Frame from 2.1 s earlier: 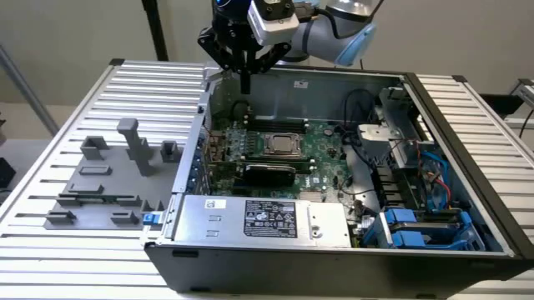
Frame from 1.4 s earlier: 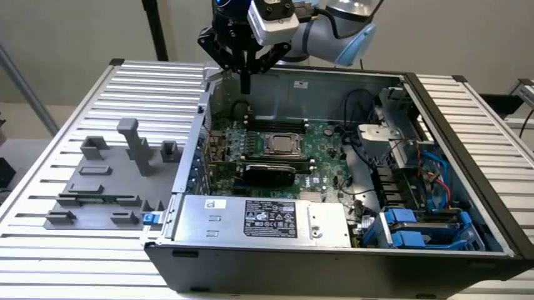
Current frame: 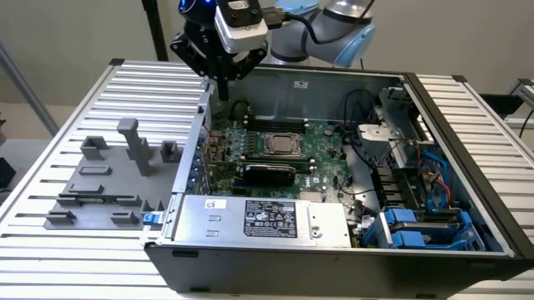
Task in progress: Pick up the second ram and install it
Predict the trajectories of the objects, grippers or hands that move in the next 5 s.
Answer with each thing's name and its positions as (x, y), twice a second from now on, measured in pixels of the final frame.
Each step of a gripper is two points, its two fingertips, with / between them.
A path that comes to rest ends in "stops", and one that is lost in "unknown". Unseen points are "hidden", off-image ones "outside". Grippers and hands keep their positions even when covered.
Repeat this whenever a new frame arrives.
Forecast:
gripper: (225, 98)/(224, 98) (209, 101)/(209, 101) (194, 104)/(193, 104) (179, 107)/(179, 107) (164, 111)/(164, 111) (150, 115)/(150, 115) (137, 118)/(136, 118) (123, 122)/(123, 122) (110, 126)/(109, 126) (97, 130)/(96, 130) (85, 134)/(84, 134)

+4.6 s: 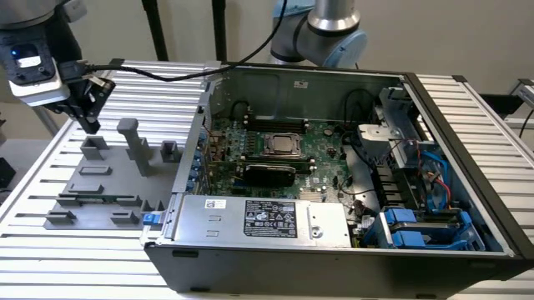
gripper: (94, 131)/(94, 131) (83, 135)/(83, 135) (77, 140)/(77, 140) (77, 140)/(76, 140) (77, 140)/(76, 140) (76, 141)/(76, 141) (77, 142)/(76, 142) (77, 143)/(77, 143) (77, 144)/(77, 144) stops

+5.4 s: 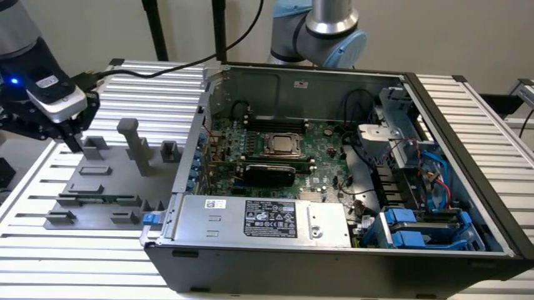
gripper: (79, 149)/(78, 149) (80, 151)/(79, 151) (80, 152)/(80, 153) (81, 154)/(80, 155) (82, 156)/(81, 157) (82, 158)/(82, 159) (83, 160)/(82, 160) (83, 162)/(83, 162) (84, 164)/(84, 164) stops

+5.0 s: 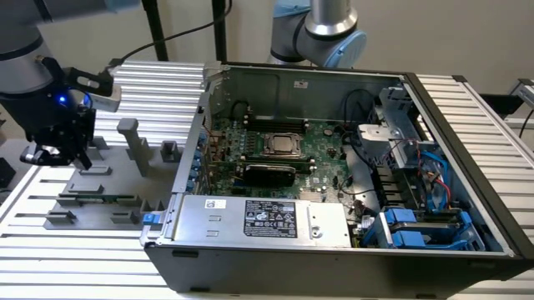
gripper: (85, 167)/(85, 167) (86, 168)/(86, 169) (88, 171)/(87, 171) (90, 175)/(90, 175) (92, 178)/(92, 178) (93, 181)/(92, 181) (96, 179)/(91, 189) (99, 180)/(92, 193) (100, 183)/(94, 196) (102, 186)/(96, 199) (104, 189)/(98, 201)

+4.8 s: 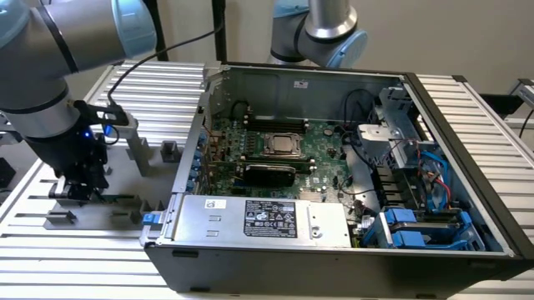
gripper: (103, 188)/(97, 201) (104, 190)/(99, 203) (105, 192)/(99, 204) (105, 193)/(100, 204) (104, 195)/(101, 203) stops

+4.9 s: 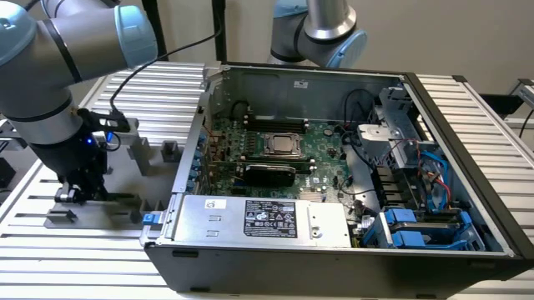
green RAM stick: (98, 197) (94, 192) (90, 185) (85, 177) (81, 168) (78, 159) (75, 150) (77, 144) (79, 138) (81, 132) (83, 129)
gripper: (102, 197)/(101, 198) (98, 192)/(97, 193) (93, 184)/(92, 186) (89, 177)/(88, 178) (84, 168)/(83, 170) (80, 159)/(79, 161) (81, 150)/(80, 152) (84, 142)/(83, 144) (86, 136)/(85, 138) (89, 132)/(88, 134) (94, 129)/(93, 130)

